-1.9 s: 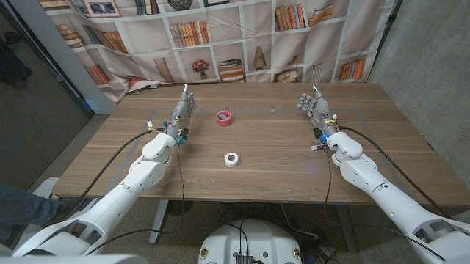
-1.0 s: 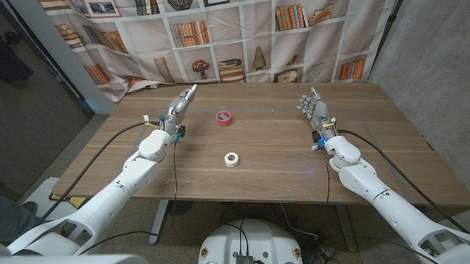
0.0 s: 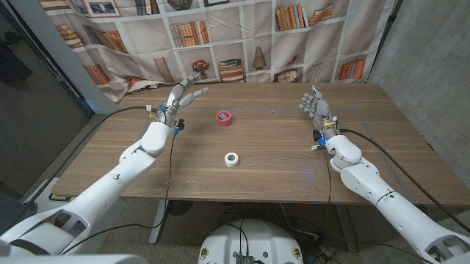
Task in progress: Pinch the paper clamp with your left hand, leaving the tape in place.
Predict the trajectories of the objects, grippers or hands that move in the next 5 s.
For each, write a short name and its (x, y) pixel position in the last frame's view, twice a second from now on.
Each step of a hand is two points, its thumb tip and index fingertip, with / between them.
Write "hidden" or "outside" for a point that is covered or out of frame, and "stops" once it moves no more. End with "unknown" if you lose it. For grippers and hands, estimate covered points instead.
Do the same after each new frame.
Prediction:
left robot hand: (208, 89)/(198, 76) (213, 92)/(204, 74) (215, 93)/(209, 76) (215, 97)/(213, 78) (211, 100)/(216, 81) (210, 106)/(217, 87) (211, 110)/(221, 92) (211, 112)/(225, 96) (211, 114)/(227, 99) stops

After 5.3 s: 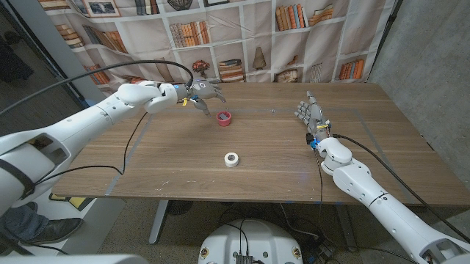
left robot hand: (209, 116)/(225, 102) (214, 121)/(228, 107) (216, 120)/(231, 106) (218, 120)/(232, 107) (219, 119)/(232, 110) (220, 118)/(230, 112) (222, 118)/(231, 110) (222, 117)/(233, 107) stops

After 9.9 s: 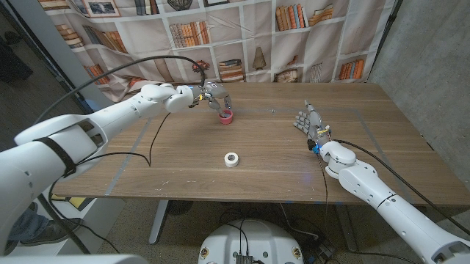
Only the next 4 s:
blue paper clamp: (226, 114) (228, 114) (230, 112) (230, 108) (230, 100) (231, 95) stops
left robot hand: (224, 115)/(231, 109) (226, 114)/(231, 108) (228, 112)/(232, 107) (228, 109)/(232, 103) (228, 100)/(231, 95) (228, 95)/(232, 89) stops

